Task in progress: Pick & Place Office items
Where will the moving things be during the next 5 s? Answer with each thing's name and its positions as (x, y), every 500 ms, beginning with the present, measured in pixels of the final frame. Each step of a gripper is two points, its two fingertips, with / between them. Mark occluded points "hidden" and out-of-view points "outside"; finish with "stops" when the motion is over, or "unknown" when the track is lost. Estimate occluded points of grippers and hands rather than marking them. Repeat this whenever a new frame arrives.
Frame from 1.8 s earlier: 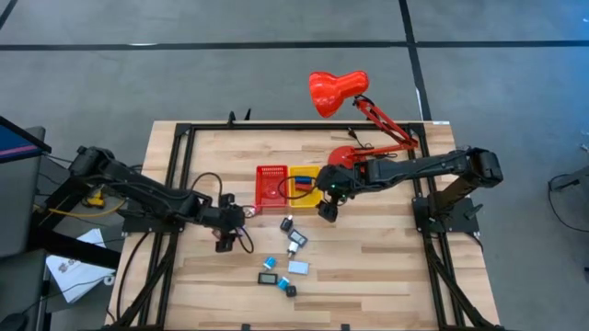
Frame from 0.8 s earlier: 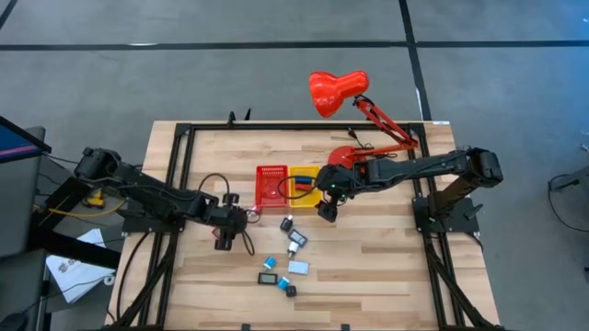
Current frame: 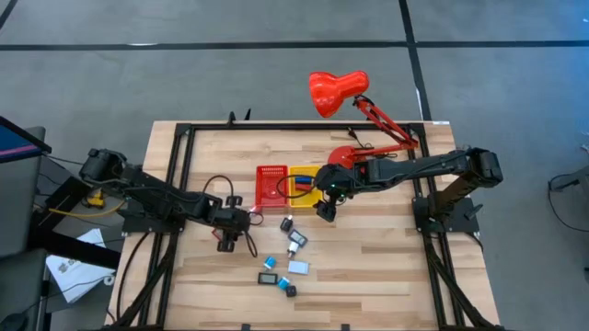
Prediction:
robot's left gripper: (244, 224)/(242, 234) (243, 226)/(241, 234) (258, 196)/(258, 205) (253, 169)/(253, 180) (255, 166)/(256, 177) (255, 167)/(256, 178) (256, 168)/(257, 180) (257, 168)/(258, 180) (260, 170)/(261, 182) (260, 170)/(261, 182) (248, 162)/(249, 179)
robot's right gripper: (314, 206)/(320, 189) (314, 206)/(320, 189) (292, 212)/(294, 195) (284, 178)/(276, 171) (268, 176)/(256, 177) (264, 175)/(251, 176) (260, 176)/(253, 177) stops

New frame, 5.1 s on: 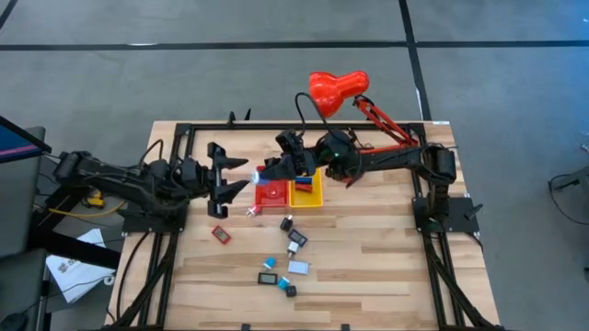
dark blue and white plug adapter: (260, 179) (261, 189) (262, 195) (258, 190) (256, 191) (255, 187) (254, 186) (255, 187) (253, 183) (252, 184) (245, 188)
robot's left gripper: (249, 160)/(250, 179) (251, 165)/(254, 187) (250, 179)/(249, 203) (256, 179)/(257, 201) (256, 177)/(258, 196) (256, 178)/(257, 194) (256, 180)/(257, 190) (256, 180)/(257, 191) (255, 178)/(256, 188) (253, 181)/(255, 190) (246, 187)/(247, 195)
robot's right gripper: (260, 174)/(255, 175) (259, 186)/(257, 187) (262, 196)/(262, 197) (256, 188)/(256, 187) (254, 188)/(254, 188) (253, 185)/(253, 185) (252, 184)/(252, 184) (252, 184)/(252, 184) (255, 174)/(253, 171) (257, 169)/(254, 164) (260, 206)/(256, 199)

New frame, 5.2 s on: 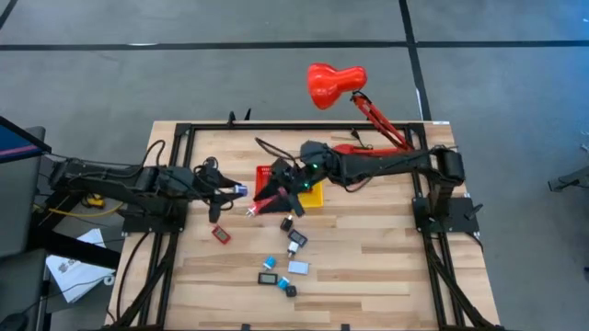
dark blue and white plug adapter: (240, 190) (250, 193) (262, 188) hidden hidden hidden hidden hidden hidden (264, 180) (264, 180)
robot's left gripper: (242, 185)/(243, 193) (254, 188)/(255, 196) (263, 184)/(265, 191) (265, 177)/(267, 183) (267, 174)/(269, 181) (268, 174)/(269, 181) (267, 175)/(268, 183) (268, 176)/(269, 184) (268, 167)/(269, 177) (247, 169)/(254, 184) (242, 196)/(247, 212)
robot's right gripper: (259, 210)/(254, 199) (284, 193)/(285, 176) (316, 183)/(316, 167) (315, 185)/(316, 168) stops

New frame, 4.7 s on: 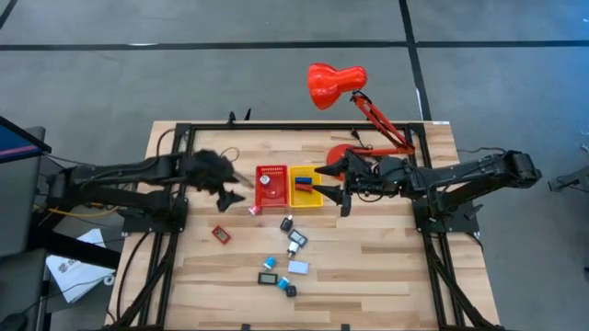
pink and white plug adapter: (254, 211) (254, 211) (254, 211) (254, 211) (254, 211) (254, 211) (254, 211) (253, 213) (254, 210) (259, 195) (262, 186)
robot's left gripper: (239, 184)/(245, 199) (239, 198)/(245, 213) (236, 197)/(242, 213) (242, 204)/(246, 220) (252, 208)/(257, 224) (252, 207)/(259, 222) (251, 205)/(257, 216) (252, 208)/(256, 214) (248, 215)/(249, 222) (250, 190)/(253, 196) (264, 183)/(267, 189)

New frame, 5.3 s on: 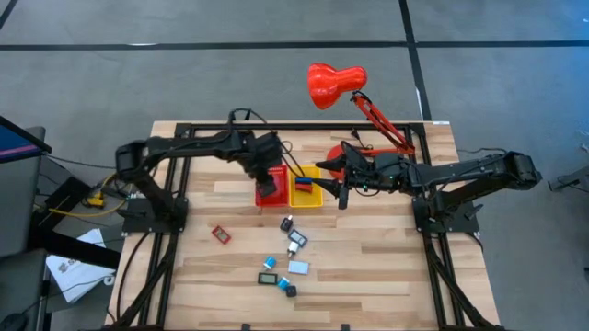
robot's left gripper: (268, 179)/(271, 185) (267, 180)/(270, 186) (262, 184)/(264, 190) (263, 187)/(265, 194) (262, 189)/(263, 196) (262, 187)/(265, 196) (263, 177)/(267, 187) (236, 192)/(238, 207) (240, 214)/(235, 231) (229, 226)/(226, 243) (225, 229)/(223, 246)

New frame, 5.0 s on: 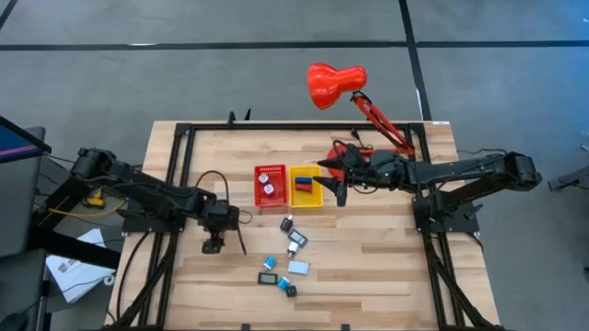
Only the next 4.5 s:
small red digital clock: (221, 234) hidden hidden hidden hidden (240, 232) (256, 198) (259, 159) (255, 152) (255, 151)
robot's left gripper: (225, 229)/(223, 246) (211, 227)/(211, 243) (199, 221)/(204, 237) (192, 222)/(195, 235) (205, 232)/(206, 239) (244, 235)/(245, 242) (265, 188)/(266, 194) (260, 155)/(262, 159) (257, 149)/(259, 152) (256, 149)/(259, 152)
robot's right gripper: (313, 178)/(317, 164) (313, 178)/(317, 165) (313, 179)/(318, 165) (313, 178)/(317, 165) (313, 179)/(317, 165) (313, 177)/(317, 163) (311, 173)/(315, 159) (278, 174)/(285, 158) (257, 169)/(265, 152) (256, 163)/(264, 150)

